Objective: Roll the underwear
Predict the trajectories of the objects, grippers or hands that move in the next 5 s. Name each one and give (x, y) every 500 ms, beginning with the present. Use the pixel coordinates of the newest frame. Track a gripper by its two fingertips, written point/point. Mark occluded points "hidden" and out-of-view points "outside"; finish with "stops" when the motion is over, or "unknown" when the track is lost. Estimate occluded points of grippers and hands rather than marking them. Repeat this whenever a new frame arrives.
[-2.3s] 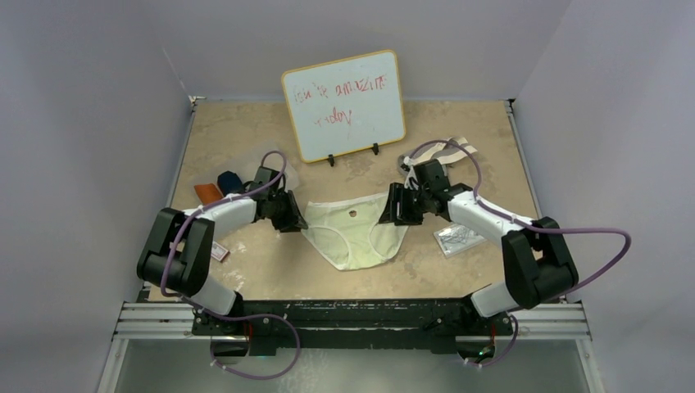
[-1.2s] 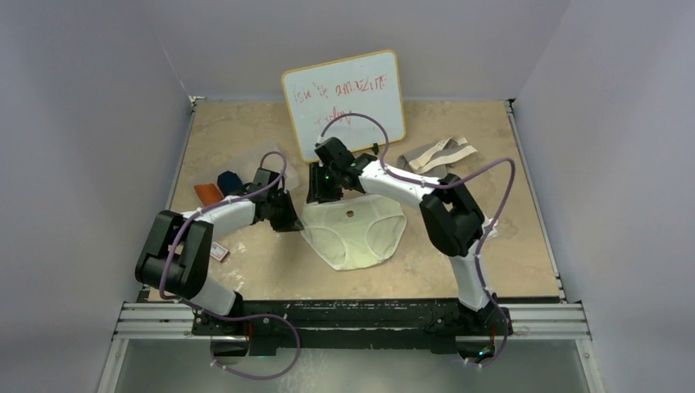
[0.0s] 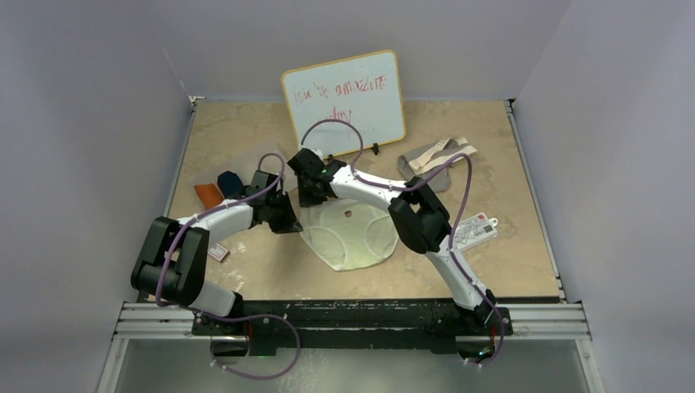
pale yellow underwear: (352, 230) (350, 228) (349, 225) (354, 224) (360, 224) (366, 223) (370, 223) (372, 224) (372, 223) (371, 221) (366, 225)
robot's left gripper: (301, 228)/(302, 228) (300, 228)/(301, 228) (298, 217)/(300, 216) (319, 199)/(321, 198) (353, 199)/(354, 199) (377, 195)/(378, 195) (387, 195)/(388, 194) (392, 200)/(399, 196) (373, 204)/(385, 201) (348, 243)/(362, 239) (354, 253)/(359, 252)
robot's right gripper: (303, 205)/(307, 205) (303, 208)/(303, 208) (303, 188)/(303, 188) (325, 181)/(325, 181) (349, 181)/(349, 181) (372, 179)/(372, 180) (380, 184)/(381, 184) (388, 179)/(397, 181) (394, 193)/(409, 197) (386, 229)/(400, 234) (387, 228)/(401, 232)

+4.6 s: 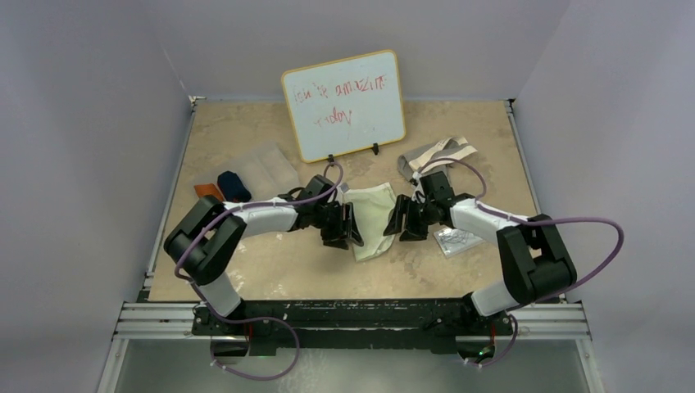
pale yellow underwear: (371, 221) (364, 227) (356, 232) stops
robot's left gripper: (351, 247)/(363, 243) (354, 253)/(356, 253) (333, 259)/(334, 259) (308, 254)/(321, 253) (330, 251)/(341, 251) (329, 260)/(339, 260) (333, 260)/(341, 260) (334, 260)/(344, 260) (329, 254)/(342, 254) stops
robot's right gripper: (385, 233)/(399, 237) (388, 226)/(402, 231) (388, 222)/(402, 227) (376, 200)/(386, 204) (372, 204)/(379, 205) (377, 205)/(380, 205) (382, 198)/(382, 198) (386, 202)/(387, 202) (386, 201)/(393, 202) (380, 223)/(385, 224) (378, 229)/(383, 230)

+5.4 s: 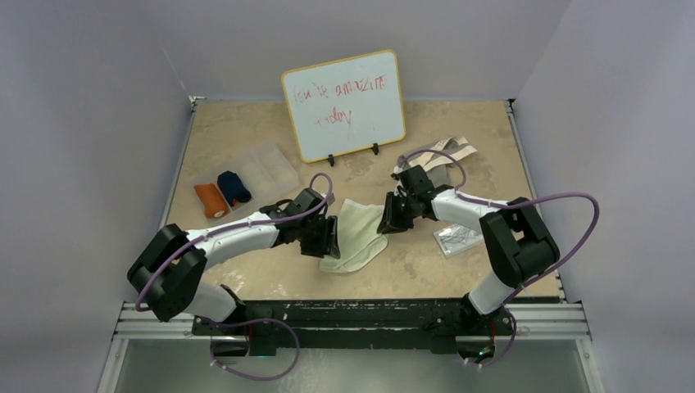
robot's left gripper: (326, 255)/(340, 255) (324, 250)/(337, 251) (326, 251)/(340, 252) (337, 255)/(348, 257) (342, 270)/(351, 271) (337, 273)/(348, 274) (338, 243)/(355, 245) (318, 235)/(337, 232) (315, 233)/(336, 229) stops
robot's right gripper: (378, 231)/(381, 231) (382, 226)/(382, 226) (390, 243)/(390, 243) (388, 227)/(393, 228) (372, 216)/(374, 216) (368, 212)/(373, 213) (381, 212)/(396, 214) (372, 224)/(385, 226) (372, 232)/(384, 234) stops

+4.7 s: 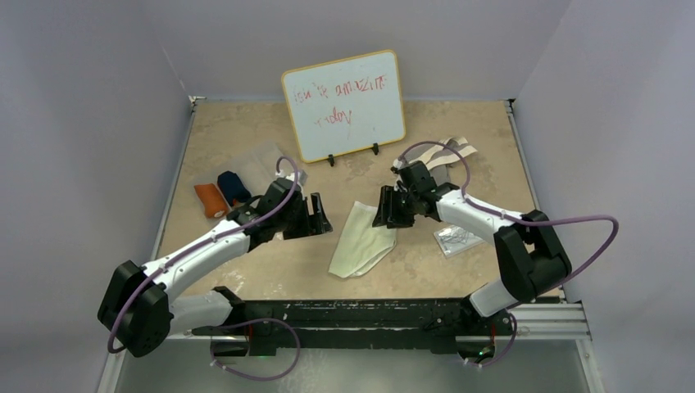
robot's left gripper: (309, 232)/(331, 228) (311, 235)/(333, 231) (313, 234)/(334, 230) (314, 235)/(335, 232) (314, 235)/(335, 231) (315, 235)/(335, 231) (313, 234)/(334, 229) (321, 230)/(339, 225) (320, 221)/(335, 215) (318, 218)/(332, 211) (316, 216)/(326, 210)
robot's right gripper: (374, 224)/(386, 226) (373, 228)/(386, 230) (385, 230)/(400, 233) (390, 234)/(401, 237) (390, 234)/(392, 235) (392, 222)/(392, 222) (389, 212)/(389, 212) (380, 205)/(380, 205) (367, 208)/(367, 208) (355, 212)/(356, 212) (352, 220)/(353, 219)

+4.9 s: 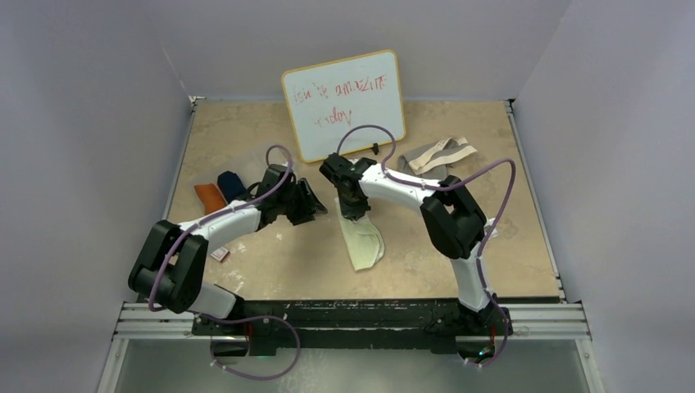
robot's right gripper: (353, 218)/(354, 218) (345, 220)/(346, 220) (341, 216)/(343, 216) (332, 212)/(334, 212) (334, 215)/(340, 214) (337, 200)/(337, 200) (331, 210)/(331, 210) (333, 199)/(335, 199) (336, 221)/(338, 221) (334, 228)/(336, 228) (332, 230)/(338, 227)

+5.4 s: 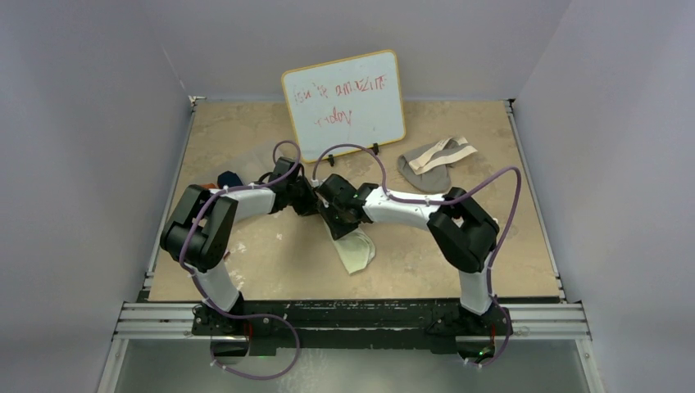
robot's right gripper: (335, 236)/(340, 233) (331, 229)/(340, 224) (338, 233)/(340, 232) (334, 228)/(334, 228) (331, 238)/(333, 237) (327, 244)/(331, 243) (351, 260)/(354, 259) (357, 256)/(362, 254) (335, 220)/(336, 220) (332, 220)/(332, 220) (332, 225)/(332, 225)

